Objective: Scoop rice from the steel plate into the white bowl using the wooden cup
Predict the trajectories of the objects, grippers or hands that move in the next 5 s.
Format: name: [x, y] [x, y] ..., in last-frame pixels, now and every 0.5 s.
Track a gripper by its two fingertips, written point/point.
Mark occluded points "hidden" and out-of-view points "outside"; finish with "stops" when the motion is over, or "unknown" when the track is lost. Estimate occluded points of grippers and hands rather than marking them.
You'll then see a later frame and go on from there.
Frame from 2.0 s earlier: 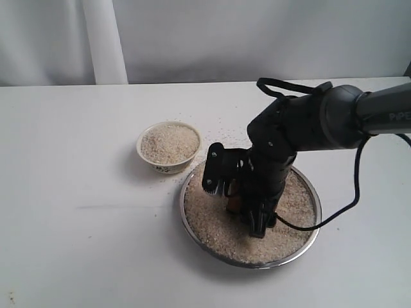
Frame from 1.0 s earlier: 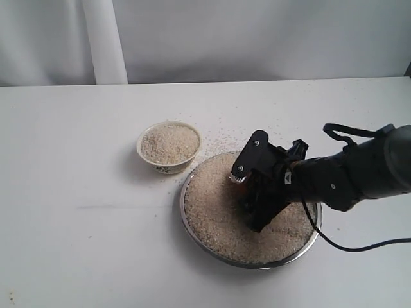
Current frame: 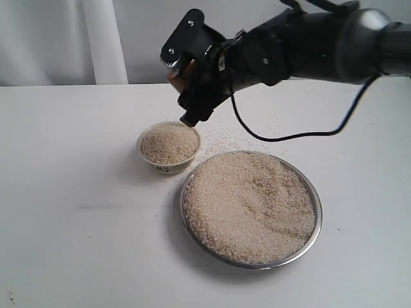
wooden cup: [186, 76] [180, 94] [174, 111] [173, 121] [178, 120] [179, 121] [174, 119] [173, 117] [178, 111] [181, 107] [178, 108]
robot's right gripper: [188, 102]/[210, 67] [192, 122]/[200, 85] [196, 120]/[196, 81] [202, 121]/[194, 83] [209, 120]/[199, 82] [213, 125]/[201, 87] [201, 124]/[187, 87] [195, 122]/[182, 85] [197, 108]/[182, 71] [210, 112]/[193, 77] [202, 122]/[184, 86]

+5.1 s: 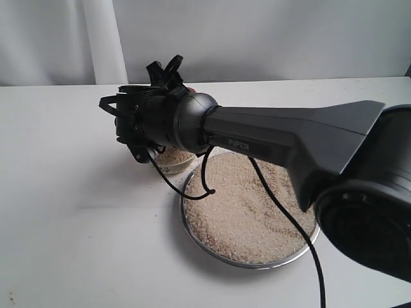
wooden cup: [177, 108] [180, 101] [179, 94] [184, 78] [212, 22] [333, 111] [373, 147] [366, 167] [344, 174] stops
robot's right gripper: [202, 121]/[183, 85] [203, 107]/[178, 75] [199, 99]/[169, 70] [197, 97]/[183, 54] [224, 68]/[251, 23] [309, 132]/[355, 113] [327, 152]/[376, 139] [323, 169]/[363, 157] [317, 176]/[353, 165] [315, 178]/[354, 169] [316, 171]/[355, 162]

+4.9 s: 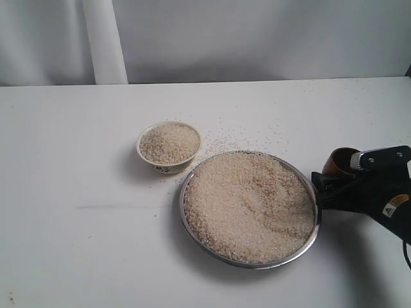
robot's right gripper: [315, 175]/[354, 166] [333, 150]/[359, 144] [368, 120]/[368, 120] outside outside outside outside outside outside outside outside

